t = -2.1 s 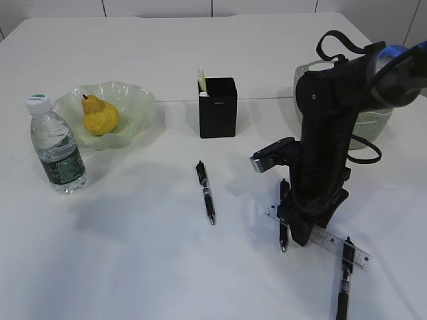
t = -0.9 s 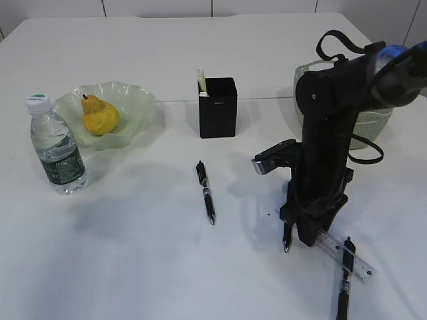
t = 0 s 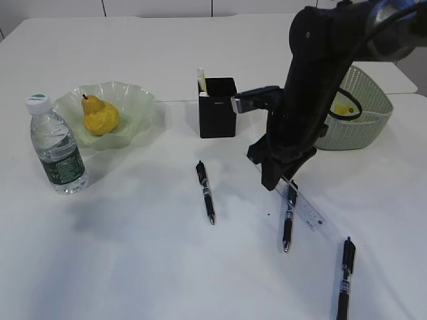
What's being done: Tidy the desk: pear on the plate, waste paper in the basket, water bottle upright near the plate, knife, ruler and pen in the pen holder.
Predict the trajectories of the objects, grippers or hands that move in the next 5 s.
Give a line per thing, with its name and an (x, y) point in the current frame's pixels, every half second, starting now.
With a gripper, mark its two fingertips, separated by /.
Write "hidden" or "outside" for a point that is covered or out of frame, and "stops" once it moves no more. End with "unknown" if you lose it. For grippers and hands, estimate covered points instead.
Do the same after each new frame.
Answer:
clear plastic ruler: (284, 190) (257, 134) (236, 69) (228, 34) (229, 32) (218, 41) (219, 47) (218, 60) (219, 64) (219, 64) (214, 62)
robot's right gripper: (271, 190)/(283, 183) (242, 126)/(255, 121) (225, 67)/(239, 62) (219, 26)/(234, 22) (219, 27)/(234, 22) (209, 36)/(224, 32) (209, 39)/(223, 35) (209, 55)/(223, 51) (209, 58)/(223, 55) (208, 62)/(223, 60) (202, 58)/(218, 56)

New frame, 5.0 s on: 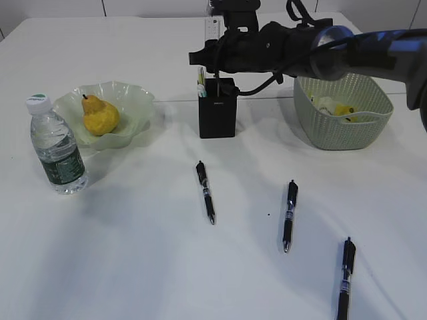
clear plastic ruler: (214, 62) (208, 92) stops
robot's right gripper: (202, 58)/(218, 56) (209, 64)/(228, 62) (211, 69)/(230, 64) (231, 75)/(249, 67) (264, 84)/(286, 78) (275, 97)/(300, 92) (306, 137)/(335, 133) (327, 202)/(358, 198) (333, 269)/(367, 270) (328, 264)/(362, 266) (341, 245)/(375, 250)

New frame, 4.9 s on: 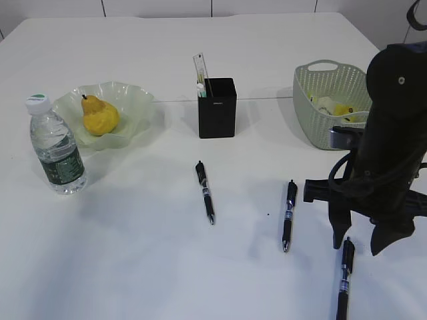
robot's right gripper: (337, 247)/(372, 253) (336, 244)/(369, 250) (335, 256)/(368, 261) (330, 250)/(362, 257) (333, 249)/(357, 255) (339, 259)/(362, 264) (333, 253)/(355, 258) (335, 258)/(357, 263) (342, 260)/(363, 263) (344, 259)/(365, 262) (341, 256)/(363, 260)

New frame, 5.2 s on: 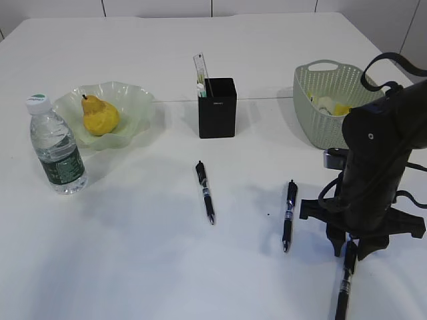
black pen: (346, 283) (344, 283) (342, 282) (342, 282) (343, 283) (344, 284) (345, 285) (343, 282) (339, 279) (330, 254) (318, 223)
robot's right gripper: (338, 253)/(359, 256) (336, 257)/(357, 260) (323, 247)/(343, 251) (336, 260)/(353, 262) (339, 264)/(357, 266) (339, 264)/(357, 266) (339, 264)/(356, 266) (334, 261)/(348, 263) (334, 258)/(343, 259) (323, 237)/(332, 238) (308, 201)/(316, 201)

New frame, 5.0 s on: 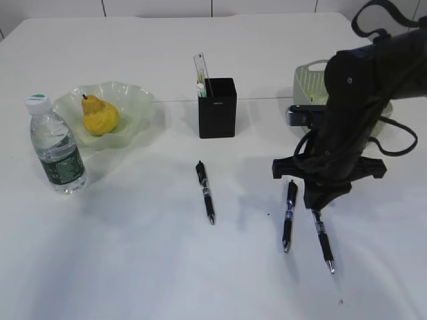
black pen: (320, 229) (294, 163) (267, 98) (250, 65) (235, 42) (226, 40) (221, 57) (217, 74) (217, 74) (213, 94) (213, 95)
robot's right gripper: (309, 204)/(317, 204) (289, 144)/(296, 143) (261, 71)/(268, 71) (244, 14)/(250, 14) (230, 5)/(236, 5) (220, 9)/(226, 8) (216, 41)/(222, 40) (213, 56)/(218, 55) (213, 57)/(218, 55) (211, 60)/(222, 57) (214, 51)/(226, 49)

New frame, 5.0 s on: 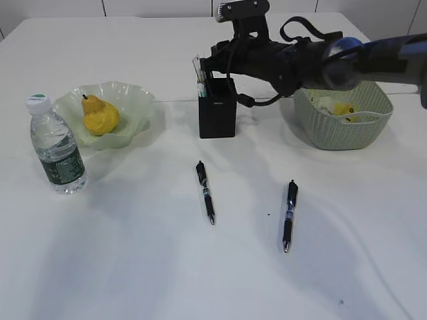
robot's right gripper: (213, 54)/(225, 51) (228, 28)/(240, 25) (263, 19)/(278, 16) (301, 66)/(318, 63) (281, 77)/(298, 77) (275, 76)/(301, 80) (294, 146)/(323, 148) (286, 198)/(314, 201) (273, 197)/(299, 201) (270, 200)/(296, 205) (275, 199)/(300, 202)

